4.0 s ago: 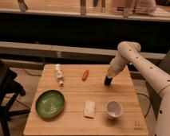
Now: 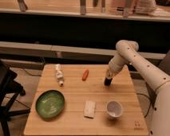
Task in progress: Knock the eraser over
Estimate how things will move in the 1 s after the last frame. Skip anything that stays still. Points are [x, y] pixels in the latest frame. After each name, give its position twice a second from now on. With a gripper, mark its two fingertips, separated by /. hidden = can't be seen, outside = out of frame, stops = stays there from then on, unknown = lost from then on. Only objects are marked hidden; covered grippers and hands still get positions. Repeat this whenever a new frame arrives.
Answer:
robot's right gripper: [109, 79]/[108, 79] [108, 76]/[107, 75] [110, 73]/[108, 71]

